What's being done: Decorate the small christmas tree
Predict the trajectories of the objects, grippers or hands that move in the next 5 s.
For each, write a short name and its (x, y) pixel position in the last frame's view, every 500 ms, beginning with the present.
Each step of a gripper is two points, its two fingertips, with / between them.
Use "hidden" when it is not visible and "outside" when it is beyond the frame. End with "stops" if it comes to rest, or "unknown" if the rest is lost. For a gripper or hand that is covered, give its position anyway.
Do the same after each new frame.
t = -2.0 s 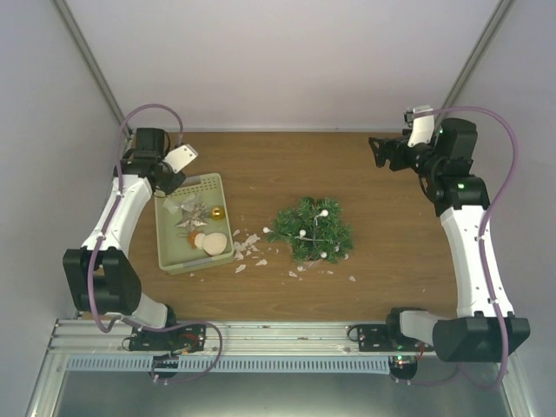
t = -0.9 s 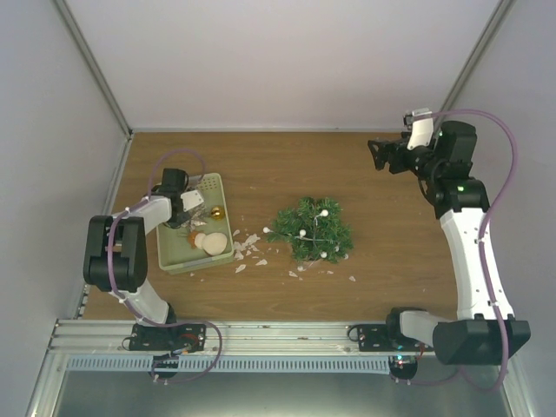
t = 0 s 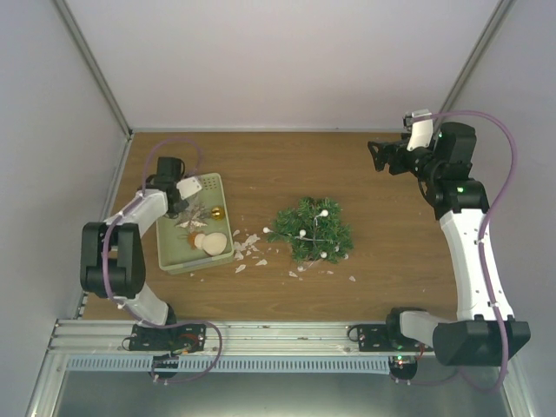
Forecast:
white mesh ribbon bow: (182, 205) hidden hidden hidden hidden (182, 202) hidden hidden (191, 191) (214, 174) (254, 166)
robot's left gripper: (171, 198)/(171, 198) (169, 186)/(170, 187) (169, 207)/(177, 218) (170, 215)/(170, 215) (166, 197)/(166, 197) (164, 192)/(174, 203) (166, 205)/(176, 217) (170, 209)/(170, 209) (168, 180)/(168, 180) (193, 183)/(193, 183) (248, 174)/(248, 174)
robot's right gripper: (370, 144)/(402, 136) (370, 144)/(402, 136) (370, 143)/(403, 136) (370, 144)/(402, 136) (369, 146)/(401, 139) (369, 146)/(402, 139) (369, 146)/(402, 139) (369, 146)/(402, 139) (369, 146)/(402, 138) (366, 147)/(397, 139) (351, 161)/(372, 143)

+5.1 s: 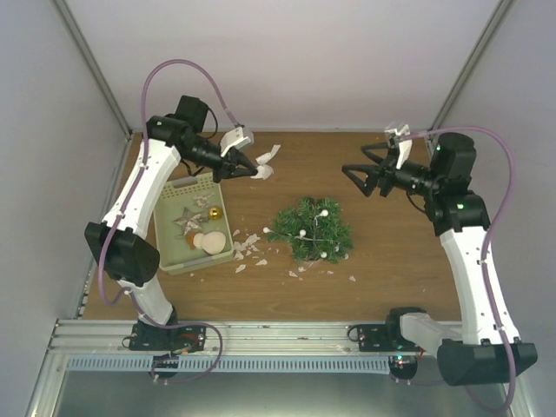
white mesh ribbon bow: (265, 163) (285, 179) (301, 193) (301, 193) (301, 193) (309, 191) (317, 198) (308, 212) (300, 222) (302, 227) (302, 233)
robot's left gripper: (256, 172)/(256, 172) (286, 182)/(286, 182) (293, 203)/(293, 203) (294, 204)/(294, 204) (294, 202)/(293, 206) (295, 191)/(290, 207) (269, 168)/(274, 192) (250, 156)/(261, 178) (236, 154)/(247, 174) (230, 155)/(242, 176) (229, 154)/(240, 175)
robot's right gripper: (343, 168)/(361, 149) (317, 183)/(330, 160) (315, 183)/(321, 162) (305, 187)/(307, 178) (306, 181)/(306, 181) (315, 180)/(315, 179) (320, 194)/(321, 194) (311, 204)/(311, 203) (294, 214)/(295, 214) (296, 214)/(296, 213) (298, 223)/(299, 223)

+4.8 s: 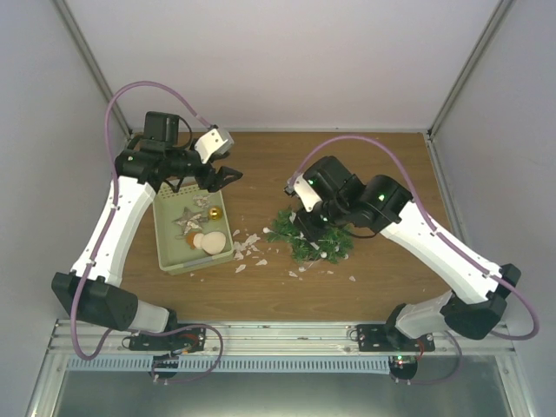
white mesh ribbon bow: (302, 231) (301, 237) (301, 240) (299, 240) (283, 257) (267, 277) (267, 277) (266, 275) (266, 270) (265, 265) (266, 263)
robot's left gripper: (229, 154)/(241, 175) (229, 154)/(240, 175) (228, 154)/(240, 175) (228, 154)/(240, 175) (228, 155)/(240, 175) (238, 170)/(246, 192) (249, 237)/(249, 266) (252, 272)/(250, 290) (256, 280)/(256, 284) (257, 281)/(256, 282) (258, 270)/(258, 285)
robot's right gripper: (296, 224)/(297, 223) (296, 229)/(297, 228) (296, 232)/(296, 231) (289, 233)/(289, 232) (292, 229)/(295, 226) (298, 208)/(303, 203) (301, 201)/(320, 186) (308, 199)/(328, 184) stops

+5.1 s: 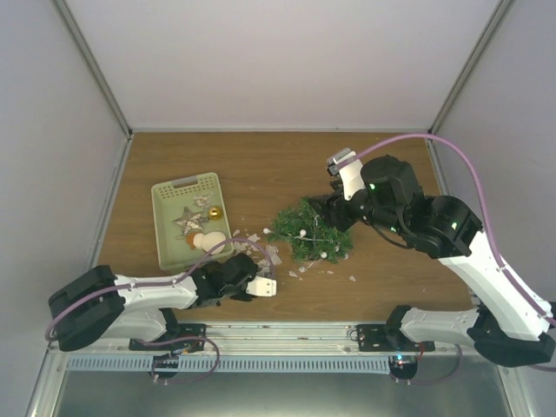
white mesh ribbon bow: (267, 262) (266, 262) (265, 256) (265, 253) (265, 252) (274, 239) (282, 228) (287, 225) (291, 233) (294, 245) (295, 255)
robot's left gripper: (259, 269)/(259, 284) (260, 274)/(260, 274) (259, 261)/(259, 261) (259, 265)/(259, 265) (249, 257)/(249, 257) (255, 247)/(255, 247) (269, 229)/(269, 229) (273, 229)/(273, 229) (278, 233)/(278, 233) (282, 248)/(282, 248) (284, 258)/(284, 258)
robot's right gripper: (310, 200)/(332, 185) (311, 201)/(333, 186) (315, 200)/(337, 185) (317, 197)/(340, 182) (316, 193)/(339, 179) (321, 202)/(343, 186) (318, 204)/(341, 188) (323, 203)/(347, 188) stops

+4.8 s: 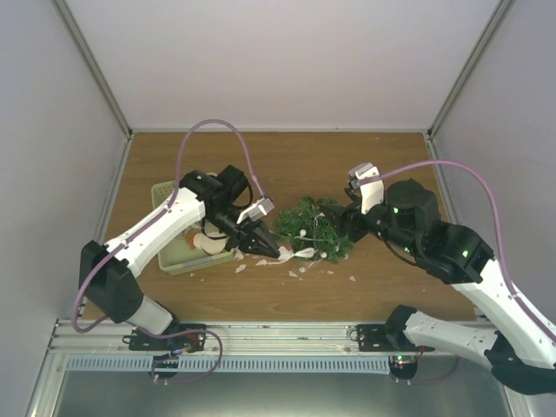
white mesh ribbon bow: (293, 255) (299, 255) (301, 242) (301, 237) (301, 232) stops
robot's left gripper: (279, 256)/(279, 256) (286, 254)/(286, 254) (288, 237)/(288, 237) (290, 222)/(290, 222) (292, 220)/(292, 220) (294, 212)/(294, 212) (295, 207)/(291, 220) (287, 186)/(282, 211) (226, 176)/(236, 210) (193, 201)/(211, 229) (168, 195)/(189, 212)
robot's right gripper: (322, 206)/(346, 191) (321, 206)/(346, 190) (322, 207)/(346, 191) (322, 206)/(347, 190) (323, 206)/(349, 190) (325, 205)/(351, 189) (326, 205)/(352, 189) (326, 205)/(352, 189) (302, 189)/(331, 169) (274, 178)/(300, 155) (290, 171)/(318, 148)

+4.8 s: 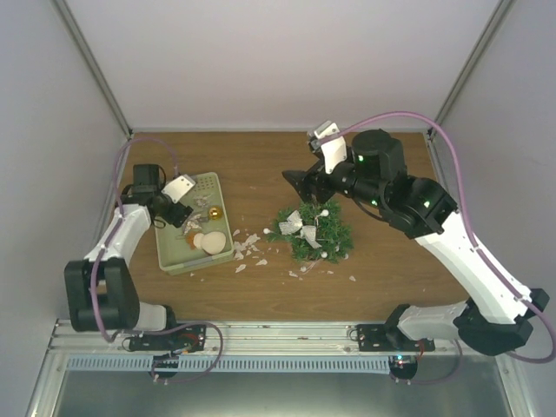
silver glitter star: (189, 221) (189, 221) (188, 221) (186, 222) (186, 222) (185, 222) (182, 222) (182, 221) (184, 212) (180, 198) (185, 179)
gold ball ornament: (215, 213) (215, 213) (211, 212) (208, 212) (207, 212) (205, 211) (199, 209) (200, 208) (196, 200) (188, 191) (183, 194)
small silver ornament: (202, 201) (202, 201) (198, 200) (193, 200) (192, 200) (191, 200) (187, 202) (187, 201) (186, 201) hidden (177, 204)
robot's left gripper: (167, 194)/(189, 212) (166, 200)/(186, 216) (154, 203)/(174, 219) (163, 210)/(166, 213) (158, 206)/(176, 224) (161, 217)/(175, 236) (159, 221)/(171, 236) (163, 226)/(169, 233) (166, 225)/(168, 229) (165, 217)/(165, 217) (166, 200)/(166, 200)
robot's right gripper: (285, 173)/(312, 150) (294, 174)/(322, 153) stops

